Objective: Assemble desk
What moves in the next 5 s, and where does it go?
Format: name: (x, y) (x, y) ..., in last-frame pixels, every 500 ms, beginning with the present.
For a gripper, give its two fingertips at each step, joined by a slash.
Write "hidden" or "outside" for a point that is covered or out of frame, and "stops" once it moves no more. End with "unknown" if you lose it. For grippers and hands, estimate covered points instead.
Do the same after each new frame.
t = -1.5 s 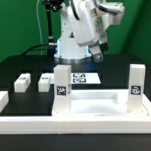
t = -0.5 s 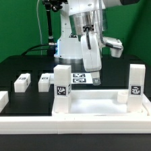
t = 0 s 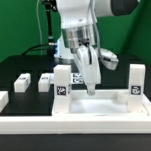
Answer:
white desk tabletop: (100, 107) (100, 107) (101, 108) (100, 108) (100, 107) (97, 106) (91, 102) (92, 100) (96, 99) (97, 98) (94, 97)
white desk leg: (63, 89) (63, 90) (63, 90) (62, 90) (63, 90) (64, 90) (77, 89) (101, 88) (118, 84) (124, 81) (129, 77)
white desk leg: (136, 89) (136, 89) (137, 89) (136, 89) (136, 88) (134, 86) (128, 78) (123, 73) (113, 69) (106, 68) hidden
gripper: (87, 85)/(91, 93) (87, 92)/(90, 101) (86, 94)/(89, 100) (87, 96)/(88, 97) (87, 96)/(88, 97) (81, 95)/(82, 95) (70, 94)/(71, 95) (71, 97)/(73, 97) (69, 98)/(71, 98) (67, 99)/(70, 99) (73, 101)/(75, 100)

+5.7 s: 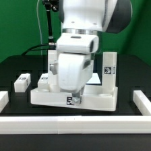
white desk tabletop: (75, 96) (84, 97) (99, 97) (97, 98) (97, 100) (99, 104) (101, 106) (101, 108) stops
white desk leg: (109, 72) (114, 72) (124, 72) (124, 73) (124, 73) hidden hidden (127, 79) stops
white desk leg: (54, 70) (58, 71) (67, 73) (66, 73) (65, 74) (65, 76) (66, 78) (66, 79) stops
gripper: (77, 103)/(78, 102) (79, 104)/(79, 103) (107, 106)/(106, 105) (105, 105)/(105, 105) (109, 108)/(108, 107) (107, 115)/(107, 114) (109, 116)/(108, 113) (110, 120)/(106, 110) (109, 121)/(106, 110) (94, 79)/(95, 74) (82, 80)/(94, 75)

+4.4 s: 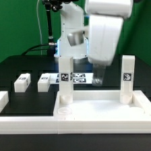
gripper: (98, 85)/(98, 78) (89, 80)/(99, 75) (25, 60)/(50, 59) (20, 61)/(51, 61) (4, 67)/(31, 66) (7, 68)/(27, 69) (6, 70)/(24, 71) (13, 63)/(30, 62) (14, 65)/(31, 65) (22, 70)/(38, 70) (27, 73)/(43, 73)

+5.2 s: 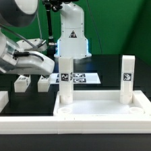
white desk leg: (44, 82) (44, 82) (44, 82) (48, 82) (50, 82) stops
white desk leg: (23, 83) (23, 83) (22, 83) (22, 83) (22, 83) (22, 83) (23, 83) (23, 82) (23, 82) (24, 81) (25, 81)
gripper: (29, 75)/(45, 75) (34, 80)/(50, 81) (35, 82)/(52, 83) (40, 83)/(46, 83) (43, 83)/(43, 83) (41, 82)/(46, 82) (38, 82)/(54, 82) (39, 82)/(55, 83) (38, 82)/(54, 83) (39, 81)/(55, 82) (41, 80)/(57, 81)

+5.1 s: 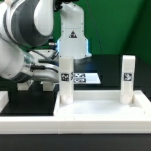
white desk leg: (50, 82) (51, 82) (50, 80) (46, 50) (59, 38) (73, 42) (88, 45) (105, 47) (122, 49) (132, 51) (137, 75)
gripper: (41, 80)/(57, 81) (45, 80)/(52, 81) (44, 78)/(51, 78) (40, 47)/(48, 46) (52, 33)/(60, 32) (80, 36)/(90, 36) (81, 35)/(93, 34) (106, 30)/(120, 28) (125, 37)/(140, 36) (125, 39)/(139, 38) (129, 61)/(143, 60)

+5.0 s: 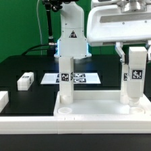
white desk leg: (137, 75) (139, 82) (139, 84) (140, 86) stops
gripper: (129, 61)/(143, 60) (133, 69)/(146, 68) (133, 70)/(147, 70) (133, 74)/(147, 73) (133, 74)/(147, 74) (125, 74)/outside (125, 67)/outside (125, 61)/outside (120, 56)/(150, 56) (117, 58)/(149, 59) (130, 64)/outside

